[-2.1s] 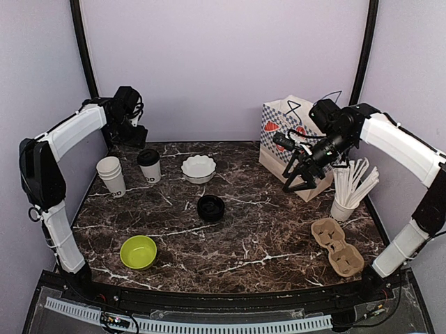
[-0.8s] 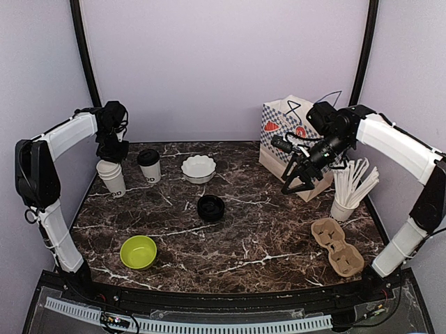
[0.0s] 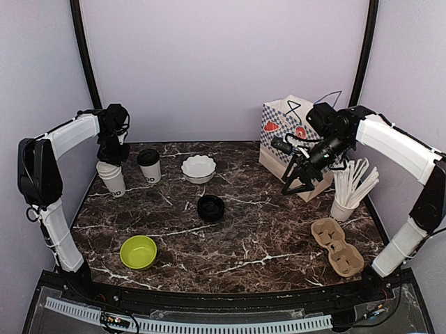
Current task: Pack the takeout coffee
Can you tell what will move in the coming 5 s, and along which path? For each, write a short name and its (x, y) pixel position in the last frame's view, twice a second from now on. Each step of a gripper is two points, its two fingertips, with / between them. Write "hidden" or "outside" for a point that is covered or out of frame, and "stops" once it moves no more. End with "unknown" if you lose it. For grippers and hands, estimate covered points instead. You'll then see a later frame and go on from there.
single white paper cup: (111, 175) (114, 168) (123, 173) (111, 175) (110, 176) (139, 182) (198, 196) (219, 199) (219, 209) (228, 214) (212, 215)
stack of white paper cups: (113, 179) (116, 171) (124, 177) (112, 180) (111, 181) (142, 187) (202, 202) (223, 205) (241, 227) (256, 240) (261, 250)
robot's left gripper: (118, 165)/(119, 165) (123, 156)/(124, 156) (131, 161)/(132, 161) (123, 165)/(124, 165) (118, 167)/(119, 167) (135, 161)/(136, 161) (197, 181)/(198, 182) (217, 190)/(218, 191) (221, 199)/(222, 200) (231, 213)/(232, 214) (217, 207)/(217, 207)
robot's right gripper: (283, 193)/(284, 180) (282, 193)/(283, 181) (281, 193)/(282, 181) (281, 193)/(281, 181) (280, 194)/(280, 182) (271, 181)/(273, 171) (233, 181)/(238, 180) (226, 183)/(231, 188) (227, 194)/(234, 199) (234, 196)/(243, 199) (257, 213)/(259, 200)

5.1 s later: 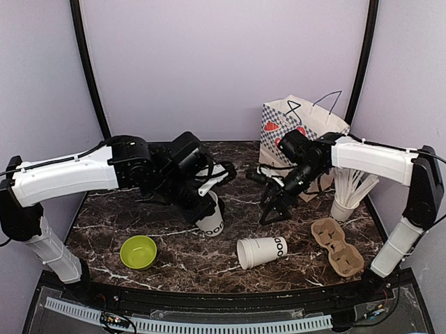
single white paper cup: (209, 215) (199, 230) (192, 239) stops
stack of white paper cups: (261, 252) (262, 258) (261, 262) (258, 253) (253, 205) (252, 195) (250, 185) (236, 175) (158, 169) (115, 178) (112, 174)
robot's left gripper: (212, 212)/(212, 213) (198, 240)/(198, 240) (203, 234)/(210, 245) (202, 197)/(211, 209) (217, 173)/(227, 188) (233, 174)/(241, 188) (245, 171)/(248, 177) (235, 178)/(235, 179) (159, 165)/(160, 166) (123, 170)/(124, 170) (119, 166)/(120, 166)
robot's right gripper: (261, 224)/(261, 207) (272, 267)/(264, 238) (273, 272)/(265, 246) (270, 266)/(263, 246) (262, 200)/(260, 182) (261, 186)/(259, 171) (261, 186)/(258, 172) (265, 193)/(260, 172) (269, 200)/(264, 179) (271, 204)/(267, 183) (271, 206)/(268, 185)

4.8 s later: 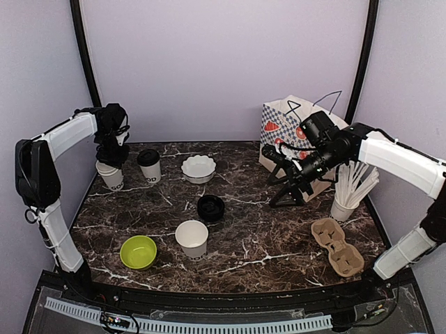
single white paper cup: (192, 239) (192, 239) (192, 239) (192, 239) (193, 239) (198, 241) (219, 238) (228, 236) stops
robot's left gripper: (119, 167)/(120, 168) (122, 166)/(125, 166) (117, 155)/(128, 157) (178, 188)/(187, 196) (183, 216)/(190, 224) (190, 227)/(190, 227) (217, 223)/(217, 224) (221, 216)/(226, 224) (200, 176)/(210, 183) (194, 189)/(207, 194) (193, 198)/(204, 202)
robot's right gripper: (271, 205)/(268, 184) (271, 206)/(269, 185) (271, 206)/(269, 185) (270, 199)/(268, 177) (272, 197)/(272, 175) (274, 196)/(275, 173) (275, 195)/(276, 172) (278, 196)/(280, 173) (277, 192)/(280, 169) stops

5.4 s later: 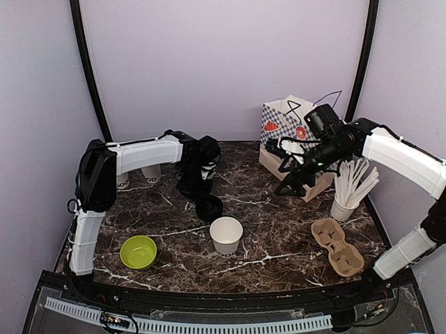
black plastic cup lid: (209, 206) (211, 198) (219, 163) (230, 144) (233, 130) (233, 124) (236, 128) (236, 130) (236, 130) (236, 134) (245, 149)
robot's left gripper: (197, 202)/(201, 203) (199, 195)/(203, 196) (209, 166)/(212, 166) (224, 147)/(226, 145) (229, 138)/(229, 136) (229, 133)/(229, 130) (234, 141)/(234, 138) (235, 141)/(235, 138) (235, 142)/(235, 140) (235, 146)/(236, 140) (209, 165)/(216, 162)
robot's right gripper: (276, 193)/(281, 171) (276, 194)/(280, 172) (265, 153)/(272, 135) (247, 139)/(251, 138) (247, 133)/(247, 136) (246, 129)/(243, 134) (242, 129)/(238, 134) (241, 129)/(238, 132) (238, 134)/(236, 136) (237, 136)/(236, 138) (247, 159)/(249, 152)

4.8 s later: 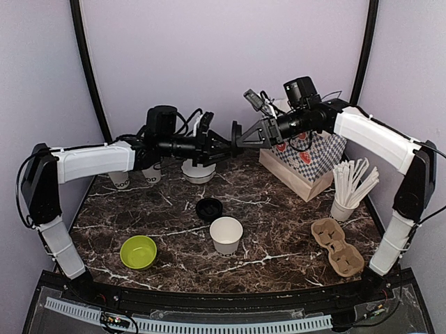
black plastic cup lid: (236, 138) (249, 167) (243, 203) (243, 219) (234, 225) (231, 229) stops
robot's left gripper: (230, 156)/(234, 148) (187, 205)/(192, 205) (200, 237)/(204, 239) (214, 238)/(218, 240) (186, 220)/(194, 220) (181, 220)/(190, 220) (187, 214)/(197, 213) (204, 213)/(210, 212) (209, 222)/(215, 220) (213, 224)/(217, 222) (212, 228)/(217, 226)
robot's right gripper: (238, 144)/(239, 143) (255, 174)/(256, 160) (250, 224)/(245, 203) (251, 231)/(245, 211) (243, 235)/(237, 215) (245, 240)/(236, 212) (253, 227)/(247, 198) (260, 203)/(267, 191) (254, 224)/(257, 223) (250, 224)/(252, 224) (243, 228)/(246, 227)

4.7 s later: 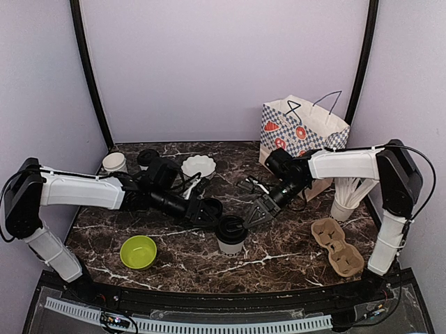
robot's left gripper: (213, 225)/(218, 224) (212, 228)/(217, 227) (213, 229)/(217, 228) (213, 221)/(220, 221) (208, 239)/(210, 240) (220, 242)/(221, 243) (219, 233)/(221, 234) (214, 222)/(217, 224) (207, 218)/(217, 218) (214, 231)/(221, 229) (216, 233)/(222, 231)
robot's right gripper: (245, 227)/(247, 226) (243, 229)/(245, 228) (243, 227)/(246, 228) (246, 226)/(249, 222) (245, 221)/(247, 216) (245, 230)/(247, 223) (253, 245)/(254, 232) (257, 257)/(255, 243) (261, 236)/(262, 230) (255, 230)/(259, 227) (252, 230)/(256, 228)

